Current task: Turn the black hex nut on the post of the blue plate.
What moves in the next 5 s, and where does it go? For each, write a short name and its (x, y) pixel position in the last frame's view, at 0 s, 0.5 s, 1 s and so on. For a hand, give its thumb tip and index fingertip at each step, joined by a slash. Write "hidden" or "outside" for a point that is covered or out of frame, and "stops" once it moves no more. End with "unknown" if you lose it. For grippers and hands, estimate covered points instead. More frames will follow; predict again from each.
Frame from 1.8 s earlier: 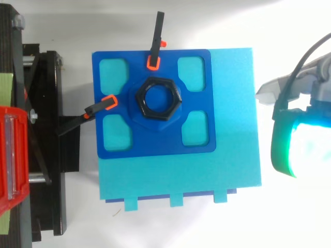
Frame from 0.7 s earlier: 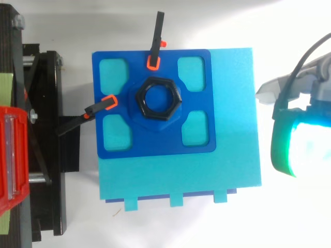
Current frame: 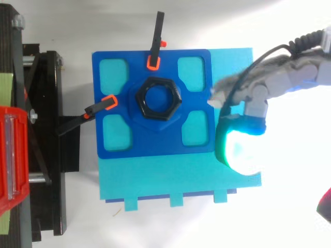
five-fingered robot hand: (326, 181)/(243, 161) (250, 175)/(180, 130) (213, 169)/(152, 111) (184, 171)/(135, 116) (167, 171)/(126, 122) (166, 165)/(130, 118) (168, 158)/(133, 113) (171, 135)/(136, 92) (175, 120)/(138, 80) (178, 116)/(141, 77) (182, 122)/(141, 82)

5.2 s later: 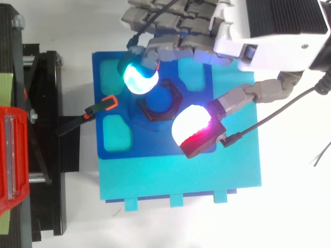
five-fingered robot hand: (185, 126)/(141, 85) (191, 123)/(143, 83) (201, 122)/(152, 83) (217, 124)/(170, 84) (230, 135)/(182, 88) (242, 149)/(188, 95) (206, 156)/(155, 96) (169, 162)/(127, 107) (166, 157)/(128, 107) (170, 151)/(131, 106) (175, 132)/(134, 91)

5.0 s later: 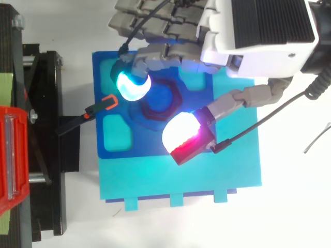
five-fingered robot hand: (175, 132)/(134, 91) (178, 119)/(138, 80) (182, 113)/(141, 75) (182, 111)/(140, 72) (181, 109)/(138, 70) (174, 113)/(129, 70) (159, 139)/(117, 91) (158, 161)/(118, 113) (163, 162)/(125, 116) (166, 156)/(127, 112) (168, 148)/(127, 106)

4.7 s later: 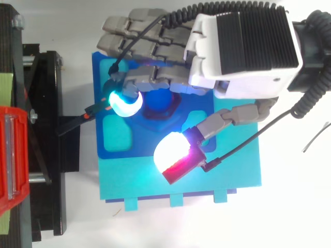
five-fingered robot hand: (166, 152)/(126, 109) (170, 145)/(127, 104) (173, 139)/(128, 100) (179, 129)/(130, 94) (185, 119)/(133, 87) (190, 114)/(138, 81) (199, 119)/(144, 81) (207, 123)/(151, 80) (218, 125)/(161, 80) (230, 124)/(175, 81) (243, 122)/(190, 81)

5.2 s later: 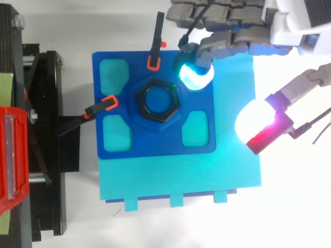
five-fingered robot hand: (248, 121)/(196, 81) (206, 143)/(151, 93) (173, 161)/(117, 104) (175, 162)/(125, 110) (177, 163)/(133, 117) (174, 154)/(131, 110) (168, 138)/(127, 95) (158, 131)/(121, 92) (157, 125)/(124, 90) (160, 120)/(129, 87) (165, 117)/(134, 84)

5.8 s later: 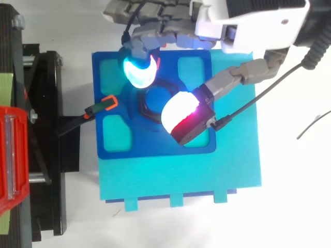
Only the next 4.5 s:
five-fingered robot hand: (174, 111)/(141, 79) (181, 105)/(146, 72) (183, 104)/(145, 69) (165, 131)/(125, 88) (153, 150)/(116, 107) (152, 150)/(118, 110) (158, 146)/(124, 109) (164, 141)/(130, 107) (172, 125)/(136, 94) (181, 106)/(144, 79)

